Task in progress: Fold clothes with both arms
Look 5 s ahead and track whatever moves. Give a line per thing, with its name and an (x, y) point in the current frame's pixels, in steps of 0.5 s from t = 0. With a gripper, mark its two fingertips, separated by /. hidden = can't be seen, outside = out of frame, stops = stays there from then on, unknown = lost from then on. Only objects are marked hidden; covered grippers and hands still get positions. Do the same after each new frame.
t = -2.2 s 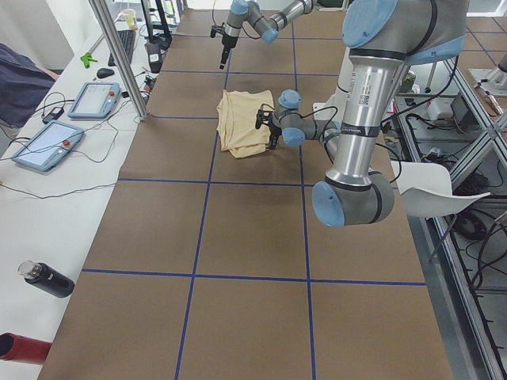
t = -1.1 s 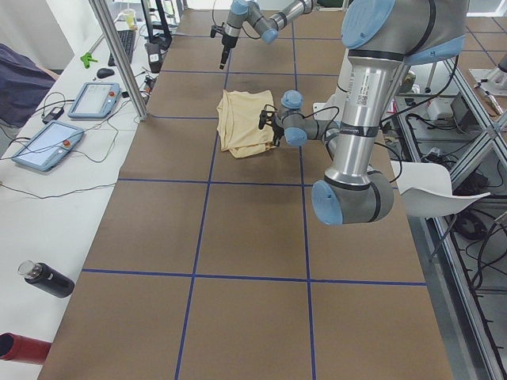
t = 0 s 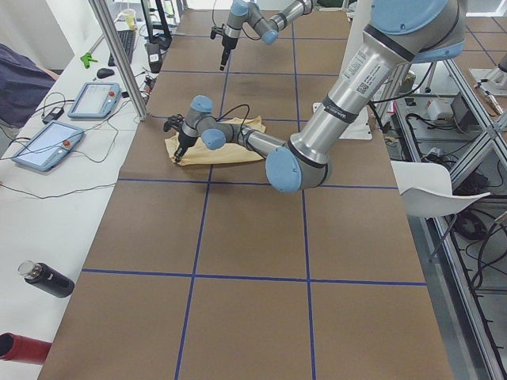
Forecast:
pale yellow shirt: (219, 143) (217, 145) (214, 146) (212, 148) (212, 148) (212, 148) (212, 148) (216, 146) (231, 135) (241, 128) (240, 128)
robot's left gripper: (177, 161)/(177, 161) (161, 160)/(168, 154) (163, 161)/(175, 150) (165, 160)/(176, 149) stops
robot's right gripper: (222, 71)/(224, 63) (222, 74)/(224, 67) (220, 95)/(227, 88) (226, 117)/(232, 111) (233, 122)/(235, 118) (233, 123)/(235, 120) (233, 124)/(234, 122) (235, 122)/(235, 122) (252, 107)/(252, 107) (257, 104)/(258, 102) (245, 107)/(248, 98)

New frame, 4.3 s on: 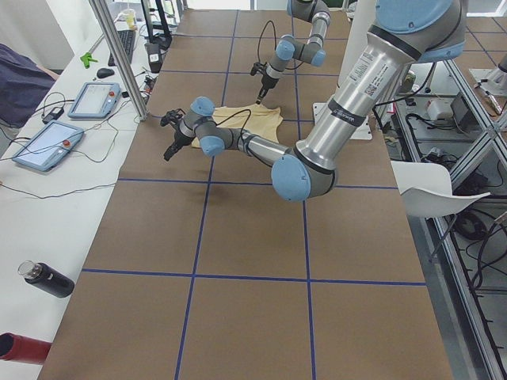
robot's right gripper: (258, 104)/(258, 103) (248, 105)/(251, 97) (245, 112)/(249, 100) (245, 116)/(248, 103) (246, 116)/(248, 102) (246, 113)/(248, 98) (249, 100)/(250, 86) (249, 100)/(249, 86) (255, 111)/(255, 101) (263, 111)/(262, 107) (269, 112)/(268, 110)

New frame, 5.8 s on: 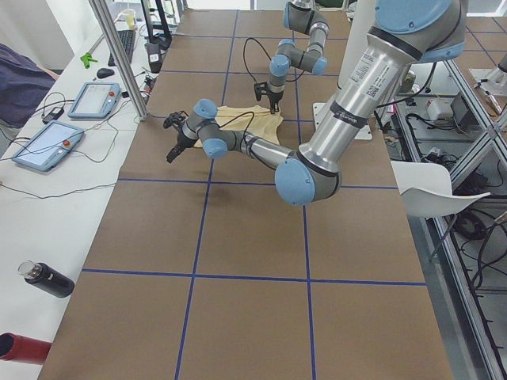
robot's left gripper: (169, 161)/(181, 151) (169, 161)/(181, 151) (171, 161)/(183, 150) (172, 161)/(184, 150) (176, 156)/(189, 144) (201, 144)/(211, 129) (246, 135)/(248, 118) (277, 140)/(274, 125) (285, 141)/(283, 131) stops
robot's right gripper: (273, 114)/(272, 111) (272, 111)/(272, 111) (271, 103)/(271, 103) (276, 98)/(276, 98) (262, 91)/(262, 85) (248, 66)/(248, 57) (248, 54)/(248, 46) stops

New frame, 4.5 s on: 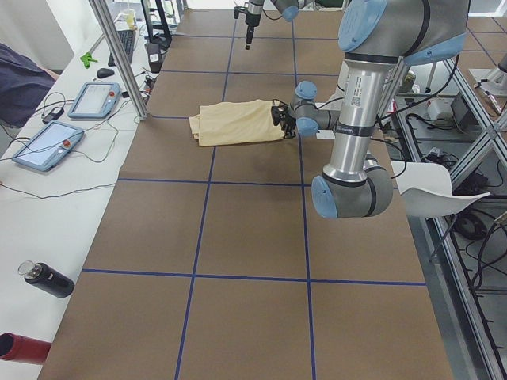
robot's left gripper: (284, 138)/(283, 130) (283, 139)/(281, 131) (282, 141)/(281, 132) (281, 139)/(280, 133) (278, 135)/(278, 134) stops
robot's right gripper: (247, 50)/(248, 43) (247, 50)/(248, 43) (247, 50)/(248, 43) (247, 50)/(248, 43) (246, 51)/(247, 44) (251, 75)/(257, 70) (258, 98)/(266, 92) (262, 105)/(269, 100) (263, 107)/(270, 102) (263, 111)/(268, 107) (263, 111)/(268, 107)

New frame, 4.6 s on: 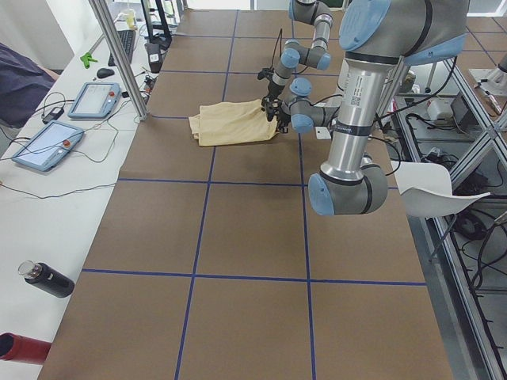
pale yellow shirt: (235, 123) (235, 123) (235, 123) (235, 123) (235, 123) (235, 123) (235, 123) (235, 123) (235, 123) (240, 120) (246, 116)
robot's left gripper: (277, 131)/(277, 131) (277, 131)/(277, 131) (276, 131)/(276, 131) (276, 131)/(276, 131) (276, 131)/(276, 131) (277, 131)/(277, 131) (277, 131)/(277, 130) (277, 130)/(277, 130) (277, 129)/(277, 128) (279, 122)/(279, 121) (287, 108)/(287, 108)
robot's right gripper: (263, 111)/(268, 107) (263, 111)/(268, 107) (265, 109)/(266, 108) (262, 104)/(263, 104) (257, 103)/(261, 97) (256, 105)/(262, 97) (256, 106)/(260, 100) (256, 107)/(260, 101) (257, 105)/(257, 104) (261, 97)/(261, 97) (277, 85)/(278, 85)

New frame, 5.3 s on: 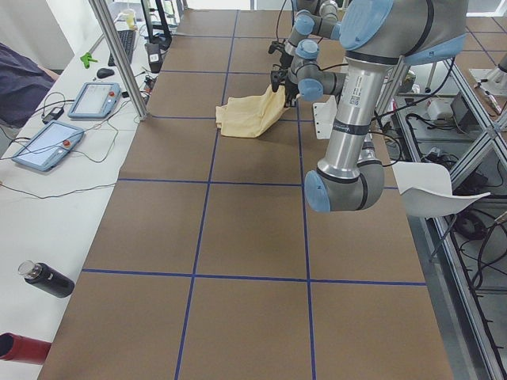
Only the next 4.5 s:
pale yellow shirt: (250, 113) (245, 114) (240, 115) (238, 116) stops
robot's left gripper: (285, 107)/(285, 107) (257, 108)/(257, 107) (231, 110)/(231, 110) (215, 121)/(215, 120) (200, 130)/(205, 121) (191, 140)/(202, 128) stops
robot's right gripper: (276, 86)/(276, 86) (260, 85)/(260, 84) (244, 86)/(244, 86) (232, 93)/(233, 92) (225, 95)/(230, 89) (238, 110)/(245, 101) (245, 117)/(248, 112) (238, 111)/(239, 110) (213, 103)/(213, 102) (197, 100)/(202, 92)

